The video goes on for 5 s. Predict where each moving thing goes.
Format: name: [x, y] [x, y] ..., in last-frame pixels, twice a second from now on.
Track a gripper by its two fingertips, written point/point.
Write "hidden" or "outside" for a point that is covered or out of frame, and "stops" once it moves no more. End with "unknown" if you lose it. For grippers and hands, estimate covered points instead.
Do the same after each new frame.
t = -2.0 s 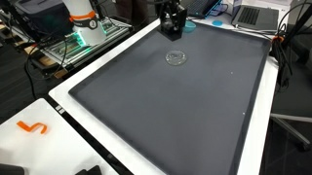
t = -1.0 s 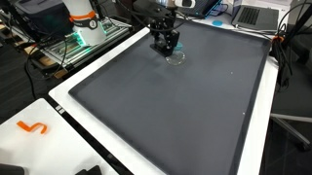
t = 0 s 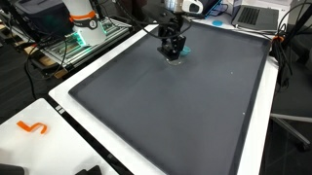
gripper: [172, 56]/[164, 51] [168, 62]/[161, 56] [167, 61]/[160, 55] [166, 63]/[160, 56] [165, 63]/[159, 56] [165, 63]/[159, 56] [165, 63]/[159, 56] [166, 63]/[159, 56] [167, 60]/[160, 54] [170, 57]/[163, 51] [172, 52]/[165, 46]

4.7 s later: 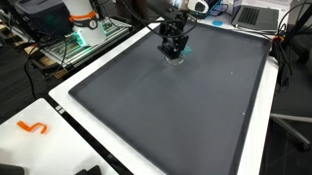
teal measuring scoop: [182, 50] [183, 42] [183, 36] [184, 36] [192, 21] [198, 12] [201, 12] [203, 15] [206, 19] [210, 23] [215, 26]
gripper: [172, 55]/[164, 49] [172, 49]/[165, 43] [172, 42]/[165, 37] [173, 41]/[166, 36] [183, 21]/[176, 18] [186, 8]/[181, 7] [187, 7]/[183, 7] [189, 11]/[186, 10] [191, 15]/[189, 14] [194, 18]/[192, 17] [198, 22]/[197, 20]

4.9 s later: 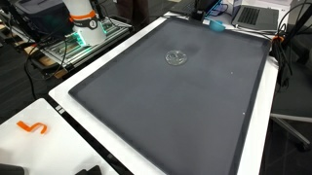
teal measuring scoop: [214, 25] [219, 28] [222, 32] [220, 38] [211, 41] [201, 40] [194, 39] [192, 35] [190, 31] [190, 28] [190, 26]
gripper: [197, 21]/[195, 19] [201, 25]/[200, 22] [201, 31]/[201, 26] [197, 40]/[199, 33] [188, 45]/[190, 37] [179, 46]/[180, 38] [173, 46]/[174, 38] [170, 44]/[170, 35] [170, 40]/[170, 32] [171, 38]/[170, 30] [172, 35]/[170, 28]

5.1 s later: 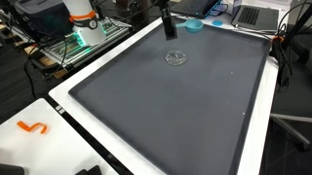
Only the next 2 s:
teal measuring scoop: [190, 26] [190, 23] [190, 19] [195, 12] [199, 4]
gripper: [172, 35]/[170, 28] [173, 30]/[171, 24] [172, 25]/[171, 20] [174, 16]/[172, 11] [178, 5]/[176, 0]

